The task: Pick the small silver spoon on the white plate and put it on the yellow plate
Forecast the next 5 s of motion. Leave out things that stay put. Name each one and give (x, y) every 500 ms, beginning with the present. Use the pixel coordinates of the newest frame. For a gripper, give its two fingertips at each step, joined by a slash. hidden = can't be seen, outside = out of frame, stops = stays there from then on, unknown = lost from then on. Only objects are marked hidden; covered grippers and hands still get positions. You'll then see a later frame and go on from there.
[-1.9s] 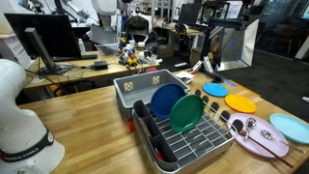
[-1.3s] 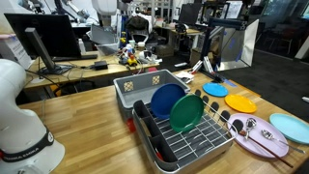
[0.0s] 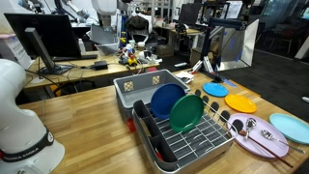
gripper: outside outside outside outside outside outside outside outside (307, 138)/outside (305, 144)/(307, 155) (305, 150)/outside

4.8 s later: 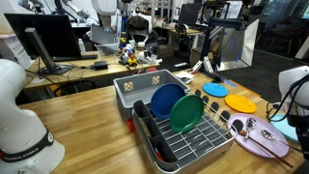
small silver spoon: (282, 142) (282, 142) (282, 142) (282, 142) (282, 143) (281, 143) (278, 133) (275, 119) (272, 102) (264, 89) (256, 86)
gripper: (304, 147)/(307, 158) (304, 152)/(307, 165) (298, 147)/(301, 160) (296, 148)/(298, 156) (296, 151)/(297, 153) (297, 151)/(297, 153) (291, 141)/(291, 143) (286, 127)/(286, 129) (285, 111)/(284, 112) (273, 95)/(272, 95) (263, 95)/(261, 95)

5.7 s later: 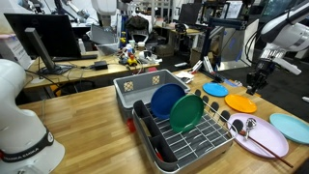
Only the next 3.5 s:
small silver spoon: (247, 88) (247, 89) (247, 92) (245, 98) (243, 103) stops
gripper: (250, 95)/(248, 94) (251, 95)/(249, 94) (250, 98)/(248, 97) (244, 102)/(242, 100) (237, 107)/(235, 105) (231, 108)/(229, 105) (235, 107)/(227, 98) (237, 108)/(226, 96)

